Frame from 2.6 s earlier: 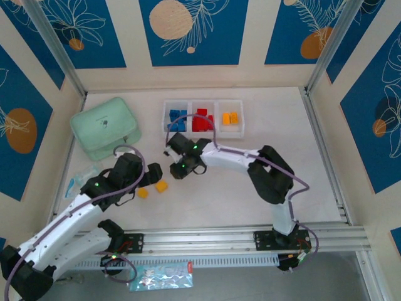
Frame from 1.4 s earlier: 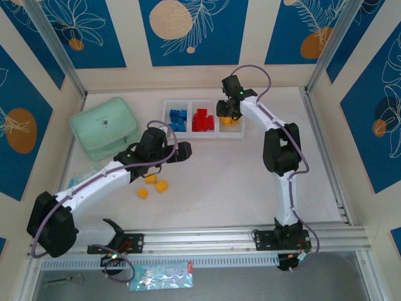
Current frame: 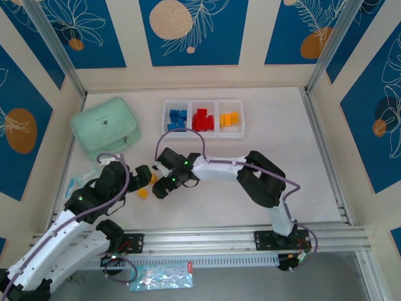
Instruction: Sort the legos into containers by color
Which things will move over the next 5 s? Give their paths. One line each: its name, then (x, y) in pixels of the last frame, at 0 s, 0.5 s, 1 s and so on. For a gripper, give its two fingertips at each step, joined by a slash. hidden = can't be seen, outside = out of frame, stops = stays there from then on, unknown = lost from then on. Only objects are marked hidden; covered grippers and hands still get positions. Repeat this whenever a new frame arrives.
robot's left gripper: (124, 179)/(146, 170) (122, 181)/(144, 171) (128, 178)/(150, 170) (154, 162)/(174, 157) (159, 155)/(179, 151) (144, 163)/(165, 157) (126, 175)/(147, 167) (118, 181)/(140, 171) (116, 182)/(138, 171) (121, 178)/(143, 169) (146, 161)/(167, 156)
robot's right gripper: (159, 193)/(173, 181) (159, 189)/(167, 182) (177, 161)/(184, 157) (222, 118)/(229, 118) (223, 109)/(236, 109) (190, 143)/(204, 139) (160, 181)/(173, 172) (151, 185)/(161, 173) (151, 180)/(155, 173) (161, 165)/(165, 161) (220, 122)/(226, 122)

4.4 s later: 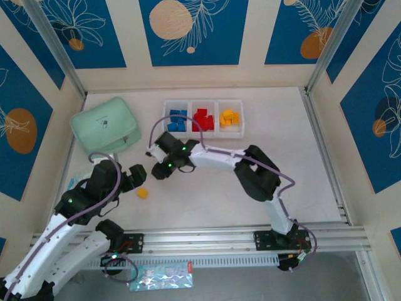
yellow lego brick: (142, 193) (142, 193) (142, 193) (142, 193) (142, 193) hidden hidden hidden hidden (229, 118) (229, 119)
robot's left gripper: (119, 180)/(141, 170) (141, 165)/(162, 159) (161, 150)/(180, 145) (155, 150)/(176, 145) (131, 167)/(153, 161) (113, 180)/(136, 171) (109, 183)/(131, 172) (111, 180)/(133, 169) (134, 161)/(156, 155) (150, 153)/(170, 148) (129, 145)/(151, 138)
robot's right gripper: (157, 174)/(161, 169) (211, 125)/(217, 124) (228, 112)/(236, 113) (214, 124)/(227, 123) (171, 171)/(185, 163) (145, 195)/(156, 184) (139, 195)/(146, 185) (150, 180)/(154, 176) (207, 123)/(213, 123) (224, 112)/(234, 112) (241, 113)/(262, 116)

